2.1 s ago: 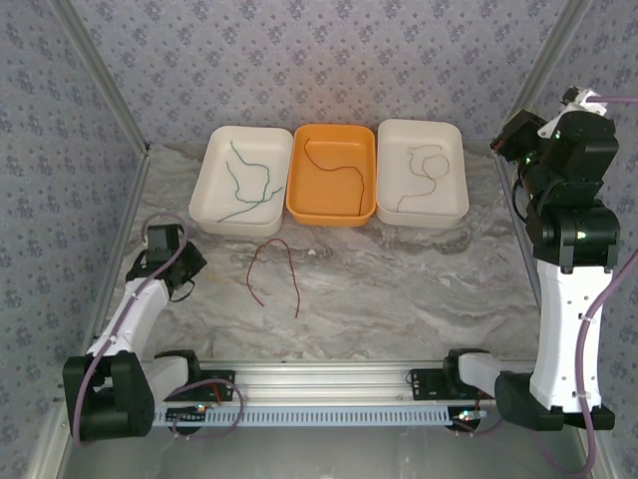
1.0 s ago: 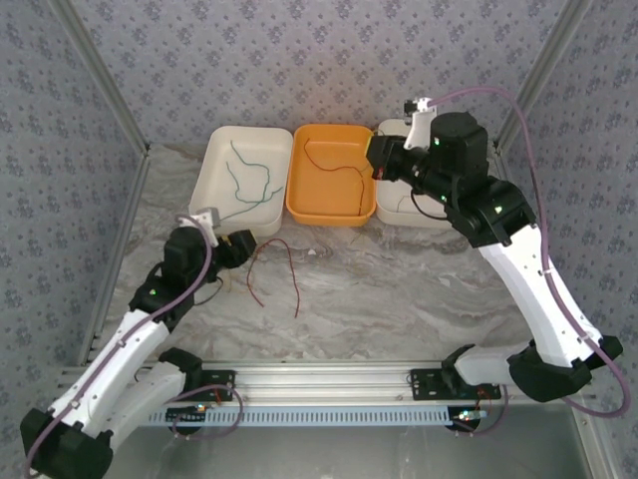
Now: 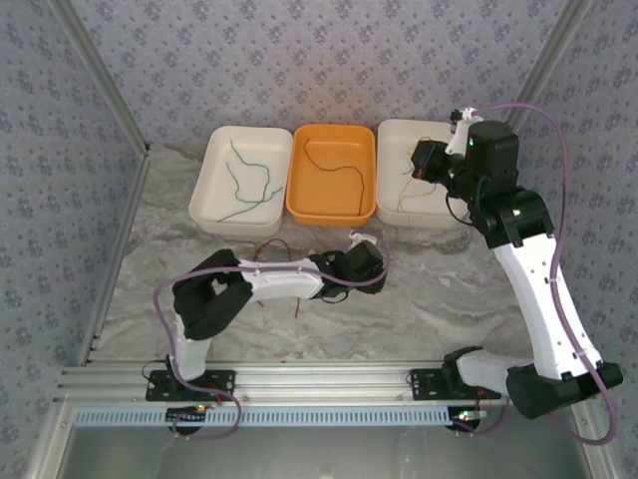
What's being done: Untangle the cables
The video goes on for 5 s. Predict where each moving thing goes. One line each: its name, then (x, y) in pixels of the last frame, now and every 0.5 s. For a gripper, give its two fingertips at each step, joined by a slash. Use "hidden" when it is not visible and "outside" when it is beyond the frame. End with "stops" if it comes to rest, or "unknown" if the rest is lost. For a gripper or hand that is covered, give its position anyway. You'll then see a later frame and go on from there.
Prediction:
yellow cable: (399, 202) (406, 194) (415, 175) (431, 152) (435, 137) (417, 140) (409, 168) (410, 183) stops
robot's left gripper: (352, 267)/(378, 275) (363, 264)/(377, 269) (378, 262)/(378, 262) (410, 223)/(410, 223) (411, 212)/(411, 212) (380, 206)/(381, 206) (352, 227)/(352, 227) (341, 228)/(341, 228) (317, 230)/(319, 230) (228, 256)/(241, 249) (212, 303)/(227, 289)
robot's right gripper: (418, 148)/(418, 148) (425, 142)/(426, 142) (448, 82)/(448, 82) (457, 43)/(457, 44) outside (447, 49)/(447, 49) (425, 103)/(425, 103) (424, 169)/(424, 169) (439, 182)/(447, 186) (429, 161)/(446, 168) (301, 282)/(317, 275)

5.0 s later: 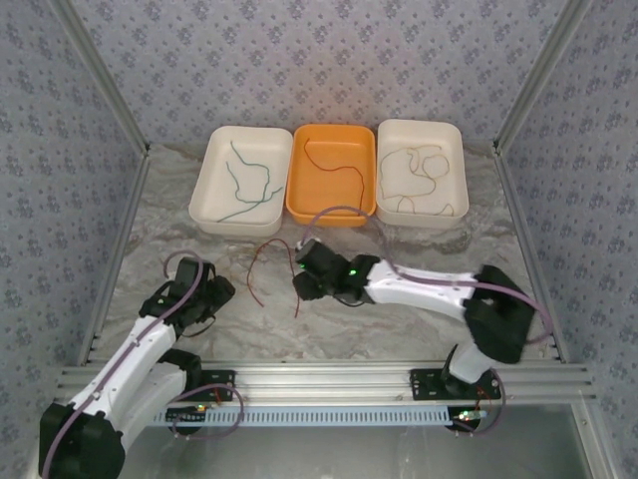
red cable: (274, 269) (296, 262) (318, 254) (356, 241) (385, 224) (369, 222) (359, 226) (358, 226) (356, 215) (354, 204) (350, 191)
robot's left gripper: (212, 303)/(226, 289) (217, 296)/(231, 282) (226, 288)/(230, 284) (227, 276)/(227, 276) (247, 272)/(271, 260) (255, 249)/(275, 239) (319, 260)/(346, 262) (316, 239)/(316, 239) (278, 184)/(279, 184) (282, 170)/(294, 182) (254, 175)/(280, 189)
robot's right gripper: (302, 281)/(318, 274) (282, 250)/(297, 245) (293, 251)/(293, 251) (379, 222)/(379, 222) (410, 203)/(410, 203) (386, 205)/(386, 205) (375, 204)/(375, 204) (381, 216)/(382, 216) (366, 258)/(366, 257) (373, 253)/(373, 253) (371, 172)/(372, 172)

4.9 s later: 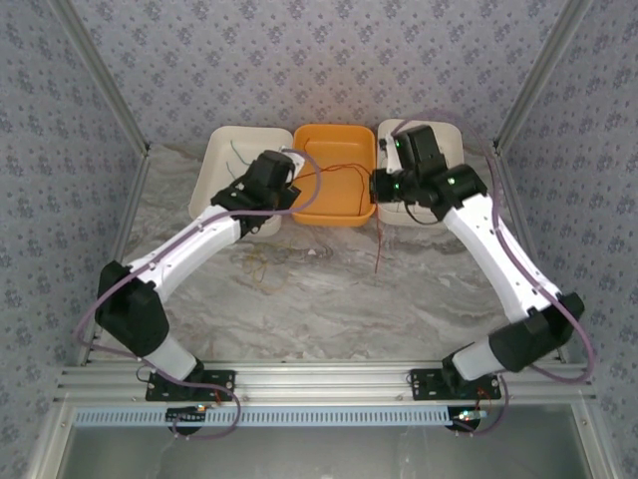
red cable: (352, 195) (341, 176) (330, 158) (335, 175) (338, 181) stops
yellow cable: (267, 267) (267, 267) (267, 267) (267, 267) (267, 267) (267, 267) (275, 263) (296, 253) (317, 243) (369, 220) (368, 220)
robot's left gripper: (262, 172)/(287, 188) (259, 193)/(284, 203) (248, 222)/(274, 225) (231, 246)/(254, 241) (217, 277)/(233, 264) (236, 282)/(250, 270) (234, 273)/(247, 261) (236, 281)/(246, 270) (254, 288)/(265, 278) (281, 280)/(293, 273) (314, 277)/(334, 281)
robot's right gripper: (374, 186)/(374, 186) (355, 136)/(355, 136) (347, 130)/(348, 130) (355, 163)/(358, 165) (341, 160)/(356, 163) (297, 239)/(313, 240) (290, 235)/(304, 238) (302, 234)/(302, 234) (326, 186)/(327, 186) (379, 126)/(380, 126) (397, 112)/(398, 112)

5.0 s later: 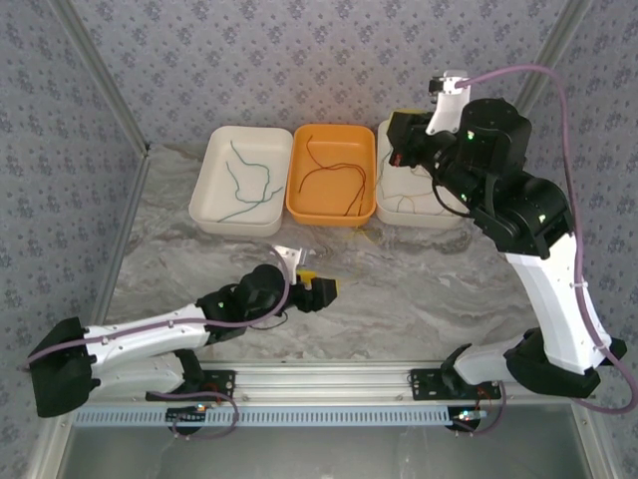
yellow cable: (368, 221) (366, 233) (349, 257) (349, 273) (351, 287) (353, 301) (351, 302) (339, 279) (312, 258) (300, 251) (311, 254)
robot's left gripper: (316, 275)/(337, 281) (290, 262)/(310, 266) (302, 259)/(326, 258) (304, 273)/(323, 267) (308, 279)/(328, 277) (322, 279)/(337, 279) (336, 274)/(336, 274) (323, 246)/(324, 246) (256, 207)/(256, 207) (201, 209)/(201, 209) (178, 212)/(178, 212)
robot's right gripper: (394, 114)/(395, 114) (369, 135)/(370, 135) (359, 163)/(360, 163) (358, 207)/(358, 207) (371, 238)/(372, 238) (386, 251)/(386, 250) (388, 251)/(388, 251) (391, 249)/(391, 249) (395, 247)/(396, 246) (412, 245)/(413, 244) (435, 245)/(436, 245)

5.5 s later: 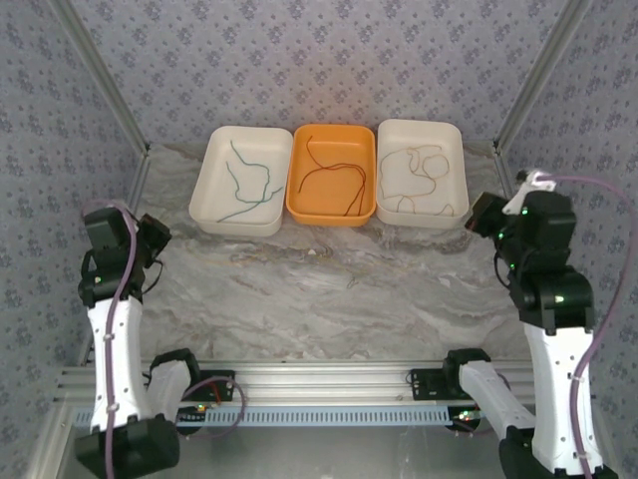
yellow cable: (321, 256) (367, 233) (399, 227) (409, 222) (389, 204) (388, 188) (386, 191) (382, 198) (393, 188) (406, 173) (416, 168)
robot's left gripper: (161, 227)/(161, 227) (177, 258)/(177, 258) (177, 266)/(177, 265) (176, 269)/(176, 268) (168, 272)/(168, 272) (168, 274)/(168, 274) (167, 275)/(167, 274) (202, 228)/(202, 227) (309, 112)/(309, 112) (376, 78)/(376, 78) (383, 116)/(383, 116)
robot's right gripper: (484, 197)/(484, 197) (553, 93)/(554, 94) (634, 79)/(635, 80) outside (632, 42)/(633, 42) outside outside (534, 43)/(534, 44) (512, 41)/(513, 41) (480, 51)/(481, 52) (454, 80)/(455, 80)

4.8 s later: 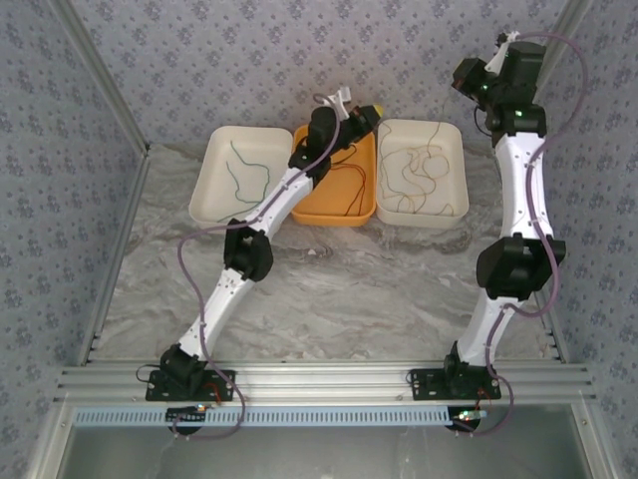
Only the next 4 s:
yellow cable: (415, 165) (418, 173) (419, 177) stops
robot's left gripper: (380, 109)/(380, 109) (396, 132)/(396, 132) (401, 157)/(409, 150) (393, 150)/(406, 143) (311, 144)/(324, 136) (201, 227)/(226, 208) (159, 279)/(193, 260) (161, 265)/(195, 253) (171, 240)/(205, 232)
robot's right gripper: (460, 67)/(461, 67) (448, 103)/(448, 104) (436, 134)/(444, 140) (453, 121)/(465, 131) (462, 158)/(480, 170) (464, 218)/(496, 241) (433, 247)/(470, 253) (437, 241)/(473, 248) (431, 233)/(465, 238)

